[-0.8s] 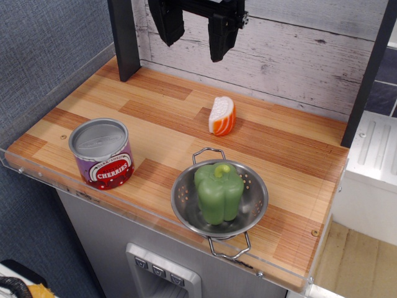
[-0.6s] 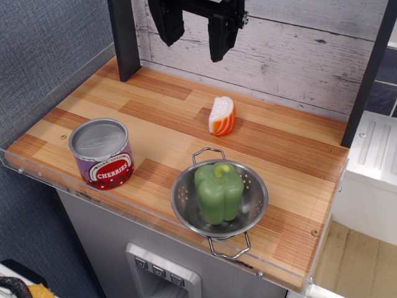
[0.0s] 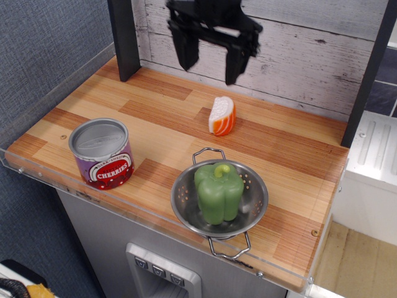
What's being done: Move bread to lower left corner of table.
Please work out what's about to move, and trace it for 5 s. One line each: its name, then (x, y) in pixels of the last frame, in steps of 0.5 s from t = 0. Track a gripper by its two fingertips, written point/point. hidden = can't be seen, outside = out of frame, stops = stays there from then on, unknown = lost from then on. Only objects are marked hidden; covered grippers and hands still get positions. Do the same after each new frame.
orange and white salmon sushi toy: (222, 116) (222, 116) (222, 116) (222, 116) (218, 114) (203, 104) (149, 97) (98, 101) (72, 113) (65, 120) (67, 123)
black two-finger gripper: (187, 70)/(230, 84) (203, 90)/(242, 103) (205, 100)/(242, 113) (207, 108)/(241, 122) (206, 107)/(234, 120) (191, 98)/(220, 111) (135, 91)/(166, 102) (84, 96)/(116, 106) (59, 108)/(89, 117) (50, 117)/(85, 124) (58, 104)/(98, 110)

